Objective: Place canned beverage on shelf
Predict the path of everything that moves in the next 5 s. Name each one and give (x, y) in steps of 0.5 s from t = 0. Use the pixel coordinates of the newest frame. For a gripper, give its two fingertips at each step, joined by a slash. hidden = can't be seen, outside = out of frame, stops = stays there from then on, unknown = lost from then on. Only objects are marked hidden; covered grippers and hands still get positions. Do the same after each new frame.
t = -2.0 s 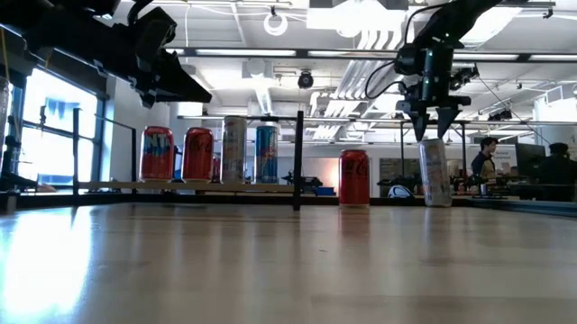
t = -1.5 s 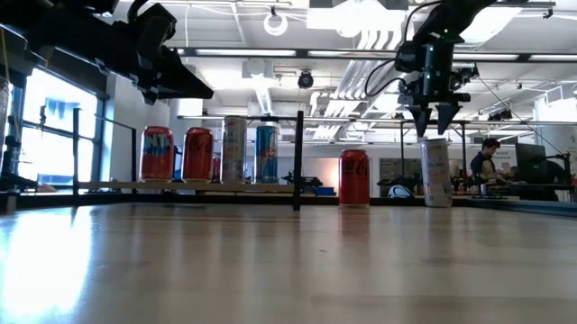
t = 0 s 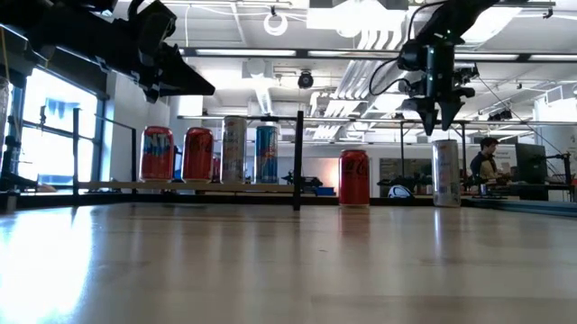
robot's right gripper: (430, 134)/(444, 130) (427, 135)/(445, 132) (429, 141)/(448, 138) (432, 150)/(449, 145) (430, 141)/(446, 136) (432, 140)/(450, 136) (432, 146)/(450, 142) (432, 151)/(448, 146) (433, 149)/(439, 146) (430, 147)/(430, 147) (429, 138)/(429, 138)

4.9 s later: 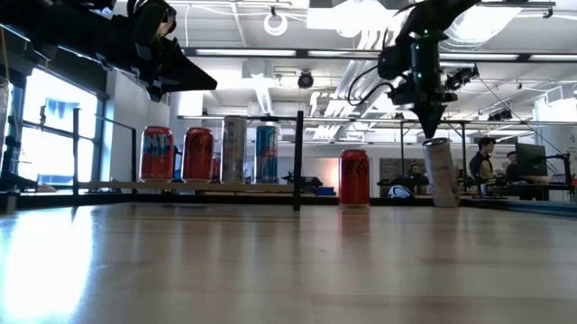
tall silver can: (441, 173) (435, 183) (429, 193) (428, 195) (427, 195) (427, 195) (432, 196) (434, 196) (421, 196) (361, 139) (284, 106)
robot's left gripper: (218, 85)/(218, 85) (217, 85)/(217, 85) (217, 86)/(217, 86) (217, 86)/(217, 86) (217, 86)/(217, 86) (217, 86)/(217, 86) (217, 85)/(217, 85) (218, 84)/(218, 84) (218, 84)/(218, 84) (215, 71)/(215, 71) (197, 28)/(197, 28)
robot's right gripper: (429, 138)/(429, 138) (427, 135)/(427, 135) (418, 140)/(418, 140) (432, 169)/(428, 165) (430, 186)/(415, 175) (423, 201)/(409, 189) (421, 205)/(411, 195) (401, 193)/(402, 190) (388, 207)/(391, 200) (334, 136)/(338, 138) (240, 14)/(255, 30)

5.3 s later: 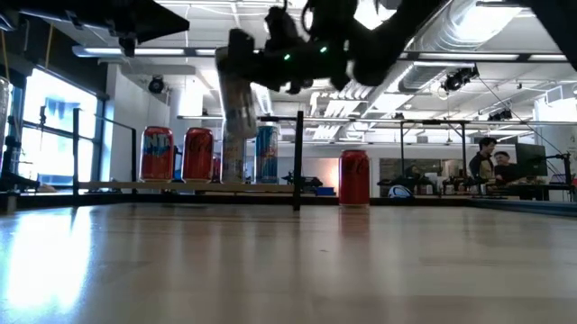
tall silver can: (236, 93) (208, 126) (217, 144) (219, 144) (221, 144) (222, 144) (222, 144) (228, 145) stops
robot's left gripper: (191, 24)/(191, 24) (187, 17)/(187, 17) stops
robot's right gripper: (220, 63)/(237, 71) (193, 97)/(212, 102) (203, 116)/(222, 122) (202, 120)/(229, 124) (207, 101)/(234, 101) (211, 95)/(238, 92) (206, 108)/(208, 109) (226, 135)/(226, 135) (240, 133)/(240, 133) (241, 123)/(241, 123) (247, 93)/(247, 93)

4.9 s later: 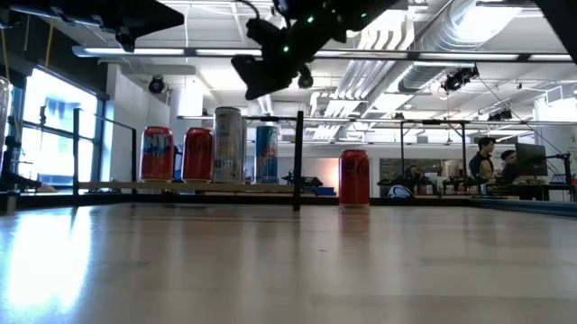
blue and silver Red Bull can: (2, 131) (2, 131) (2, 131) (2, 131) (2, 131) (2, 131) (2, 131) (2, 130) (3, 129) (124, 113) (224, 108)
robot's left gripper: (185, 18)/(185, 18) (187, 30)/(187, 30) (196, 20)/(196, 20) (170, 31)/(170, 31) (114, 30)/(107, 11) (4, 52)/outside outside outside outside (111, 97)/(99, 85) (234, 80)/(227, 74)
robot's right gripper: (248, 98)/(248, 98) (263, 92)/(263, 92) (298, 120)/(298, 120) (311, 129)/(311, 129) (312, 132)/(312, 132) (312, 134)/(312, 134) (315, 128)/(315, 128) stops

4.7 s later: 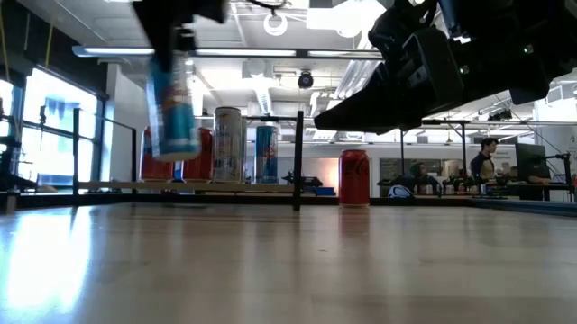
blue and silver Red Bull can: (173, 106) (258, 109) (258, 139) (260, 147) (262, 149) stops
robot's left gripper: (174, 84)/(166, 73) (256, 90)/(251, 86) (256, 123)/(251, 124) (262, 126)/(257, 127) (264, 123)/(259, 127) (267, 92)/(266, 99) (282, 49)/(282, 49) (239, 54)/(239, 54) (226, 67)/(226, 67) stops
robot's right gripper: (316, 123)/(316, 123) (318, 129)/(318, 129) (319, 131)/(319, 131) (319, 133)/(319, 133) (319, 133)/(319, 133) (319, 131)/(319, 131) (324, 124)/(324, 124) (366, 85)/(366, 85) (358, 126)/(371, 128) (345, 145)/(361, 146) (337, 156)/(355, 155)

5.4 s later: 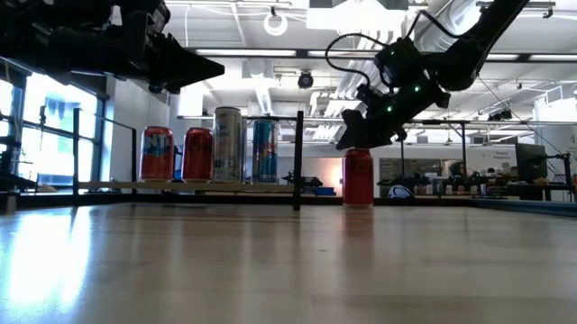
robot's right gripper: (337, 147)/(353, 149) (350, 147)/(363, 146) (347, 145)/(359, 145) (345, 141)/(357, 141) (341, 137)/(352, 137) (346, 151)/(357, 150) (342, 153)/(353, 152) (350, 148)/(361, 147) (347, 148)/(358, 150) (365, 123)/(374, 124) (376, 140)/(377, 140)

